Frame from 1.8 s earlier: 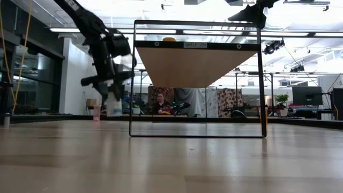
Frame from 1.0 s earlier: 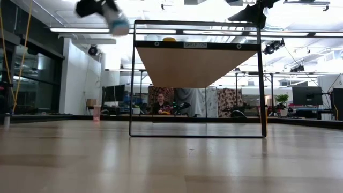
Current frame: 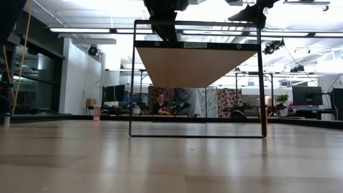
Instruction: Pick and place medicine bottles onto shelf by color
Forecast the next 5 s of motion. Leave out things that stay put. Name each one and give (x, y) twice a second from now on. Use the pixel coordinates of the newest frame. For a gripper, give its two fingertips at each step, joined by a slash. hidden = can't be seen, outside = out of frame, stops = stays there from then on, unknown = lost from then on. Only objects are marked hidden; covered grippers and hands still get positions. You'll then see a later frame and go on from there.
robot's left gripper: (175, 47)/(176, 45) (173, 52)/(174, 49) (173, 54)/(174, 51) (174, 57)/(176, 55) (173, 58)/(175, 54) (169, 38)/(173, 28) outside outside outside stops
robot's right gripper: (227, 4)/(228, 20) (227, 4)/(228, 20) (227, 4)/(228, 20) (227, 4)/(228, 21) (227, 4)/(229, 21) (227, 5)/(229, 21) (227, 5)/(229, 21) (227, 5)/(229, 21) outside/(228, 17) outside/(297, 10) outside

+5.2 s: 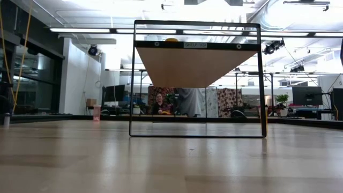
white bottle with green label: hidden hidden hidden hidden hidden hidden hidden hidden (305, 1) hidden (221, 32)
robot's right gripper: outside outside outside outside outside outside outside outside outside outside (223, 27)/(229, 37)

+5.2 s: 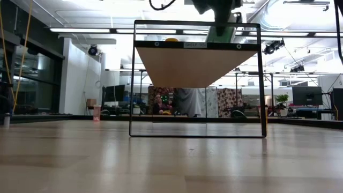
white bottle with green label: (221, 32) (218, 39) (214, 43) (211, 43) (208, 44) stops
robot's right gripper: (221, 36)/(227, 44) (217, 43)/(226, 49) (213, 42)/(223, 49) (201, 41)/(212, 48) (186, 37)/(196, 45) (201, 6)/(209, 15) outside outside (251, 65)/(270, 66) (252, 97)/(271, 96) (254, 108)/(273, 107)

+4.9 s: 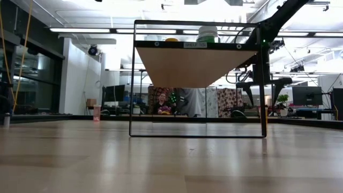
amber pill bottle with white cap: (264, 115) (264, 115) (264, 115) (258, 95) (249, 64) (232, 1) hidden (189, 26) (189, 38) (198, 40) (200, 40)
robot's right gripper: (254, 106)/(273, 105) (256, 113)/(274, 112) (260, 113)/(270, 113) (261, 109)/(267, 109) (246, 68)/(251, 69) outside outside (190, 27)/(195, 32) (183, 38)/(190, 42) (196, 44)/(203, 46) (195, 44)/(204, 46)

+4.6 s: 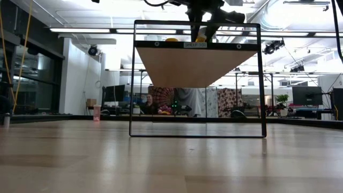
amber pill bottle with white cap: (200, 40) (200, 40) (200, 42) (199, 46) (199, 50) stops
robot's left gripper: outside outside outside outside outside outside outside (119, 19)/(130, 4) (96, 85)/(113, 85) (90, 105)/(108, 107) (91, 113)/(107, 114)
robot's right gripper: (196, 44)/(203, 46) (195, 44)/(204, 46) (195, 44)/(204, 46) (192, 43)/(207, 47) (192, 16)/(206, 26) (259, 1)/(262, 19) outside outside outside outside outside

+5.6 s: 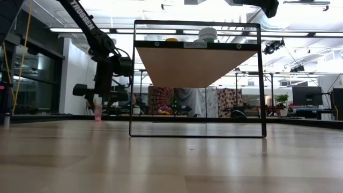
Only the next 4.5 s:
pink pill bottle: (98, 113) (102, 109) (112, 84) (135, 27) (158, 17) (175, 41) hidden hidden hidden hidden
robot's left gripper: (94, 113)/(105, 114) (98, 113)/(104, 114) (113, 89)/(118, 88) (133, 24)/(137, 20) (162, 20)/(165, 14) (180, 43)/(182, 40) (180, 54)/(181, 53) (178, 57)/(179, 55) (177, 55)/(180, 51) (170, 13)/(174, 4)
robot's right gripper: outside/(233, 2) outside/(233, 2) outside/(234, 4) outside/(234, 4) outside/(234, 4) outside/(234, 5) outside/(235, 6) outside/(235, 6) outside/(235, 6) outside/(234, 18)

